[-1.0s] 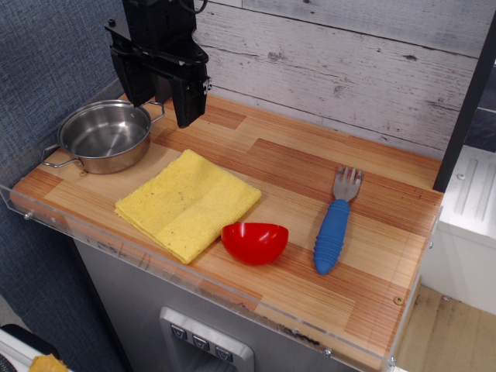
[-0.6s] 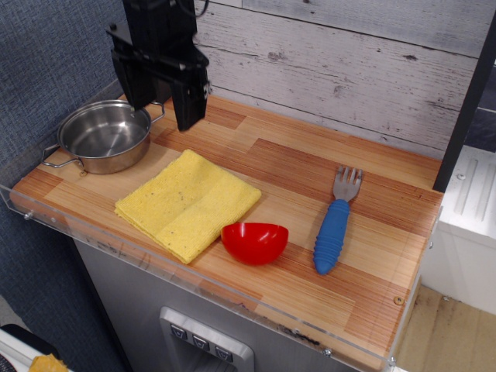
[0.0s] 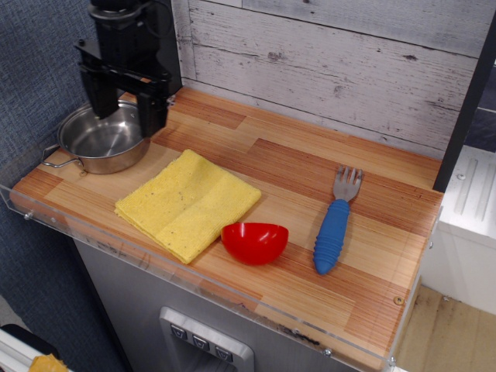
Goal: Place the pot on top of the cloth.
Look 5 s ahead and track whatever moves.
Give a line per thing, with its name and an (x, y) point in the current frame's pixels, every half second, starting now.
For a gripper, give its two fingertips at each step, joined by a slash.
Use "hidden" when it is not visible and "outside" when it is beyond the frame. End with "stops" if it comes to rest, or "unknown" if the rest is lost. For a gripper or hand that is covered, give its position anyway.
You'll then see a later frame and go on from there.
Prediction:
steel pot: (105, 137) (105, 137) (105, 137) (100, 139) (91, 142) (89, 130) (99, 109) (147, 147) (160, 167) (165, 185) (170, 193)
black robot gripper: (103, 117)/(147, 136) (99, 130)/(143, 149) (98, 143)/(141, 161) (106, 154)/(137, 168) (117, 159)/(128, 166) (115, 143)/(123, 148) (124, 119)/(133, 124) (173, 159)/(182, 164) (188, 185)/(197, 190) (192, 206)/(201, 211) (188, 208)/(212, 221)

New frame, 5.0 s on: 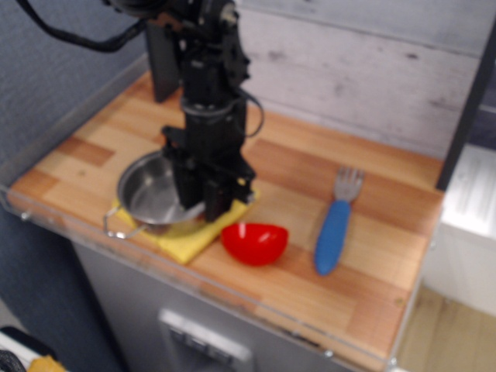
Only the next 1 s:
black robot gripper: (188, 208)/(212, 221) (166, 138)/(213, 160) (118, 85)/(166, 101)

